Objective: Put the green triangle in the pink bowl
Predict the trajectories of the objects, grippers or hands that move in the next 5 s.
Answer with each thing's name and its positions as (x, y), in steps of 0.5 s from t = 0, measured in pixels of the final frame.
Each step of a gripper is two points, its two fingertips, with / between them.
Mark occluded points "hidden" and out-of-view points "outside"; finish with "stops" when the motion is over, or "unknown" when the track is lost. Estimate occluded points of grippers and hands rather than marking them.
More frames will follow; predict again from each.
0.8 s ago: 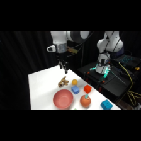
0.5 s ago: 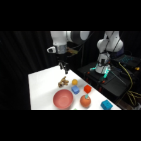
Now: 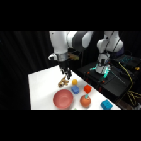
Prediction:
green triangle block: (74, 113) (74, 113) hidden hidden hidden (74, 113) (74, 113) (74, 113) (74, 113) (73, 111) (70, 109)
black robot gripper: (69, 79)/(63, 74) (74, 89)/(68, 84) (77, 99)/(70, 93) (80, 108)/(72, 102) outside outside outside outside outside outside (74, 111)/(71, 108)

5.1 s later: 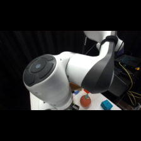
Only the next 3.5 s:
green triangle block: (69, 108) (62, 101) (58, 96) (60, 93) (60, 93) (59, 93) (62, 98) (64, 100)
black robot gripper: (74, 110)/(70, 106) (65, 101)/(61, 98) (59, 95)/(56, 92) (61, 92)/(58, 89) (61, 91)/(58, 89) (62, 92)/(57, 88) (63, 93)/(57, 87) (63, 94)/(56, 87)

